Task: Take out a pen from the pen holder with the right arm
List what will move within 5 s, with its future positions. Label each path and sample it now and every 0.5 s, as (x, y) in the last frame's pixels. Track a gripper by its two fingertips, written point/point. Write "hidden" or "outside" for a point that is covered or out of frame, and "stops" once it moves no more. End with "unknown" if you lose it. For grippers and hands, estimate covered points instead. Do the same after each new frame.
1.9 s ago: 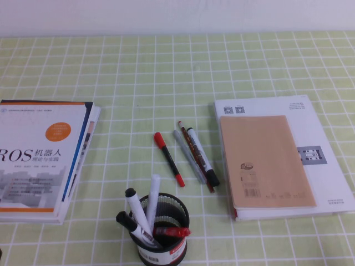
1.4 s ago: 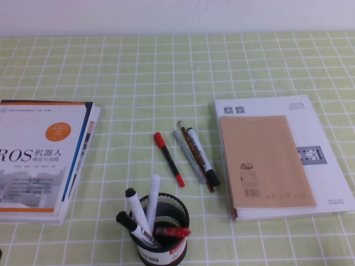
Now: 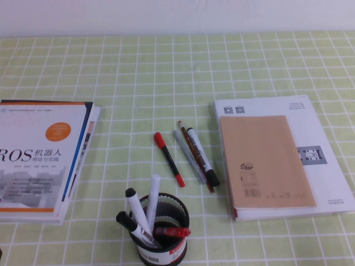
black robot gripper: outside outside outside outside (239, 200)/(245, 188) (211, 223)/(230, 203) (199, 245)/(223, 217) (173, 259)/(196, 230) (163, 248)/(185, 223) (158, 239)/(179, 222) (164, 233)/(176, 221)

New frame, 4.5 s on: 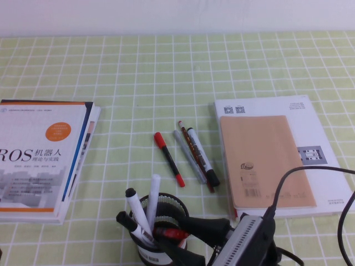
red retractable pen: (165, 232) (165, 232) (173, 221) (183, 212) (186, 188) (186, 169) (189, 161) (191, 155) (188, 154) (187, 156) (186, 158)
black robot gripper: (158, 239)/(179, 222) (164, 233)/(176, 221) (172, 217)/(182, 206) (179, 203)/(189, 192) (173, 169)/(183, 159) (164, 142)/(172, 134) (159, 131)/(164, 125) (153, 122)/(156, 117) (149, 122)/(149, 117) (155, 119)/(153, 112) (168, 113)/(164, 105)

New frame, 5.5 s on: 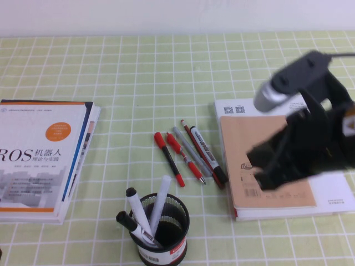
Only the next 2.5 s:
black robot gripper: (251, 162)/(248, 154) (290, 213)/(286, 205) outside outside outside outside

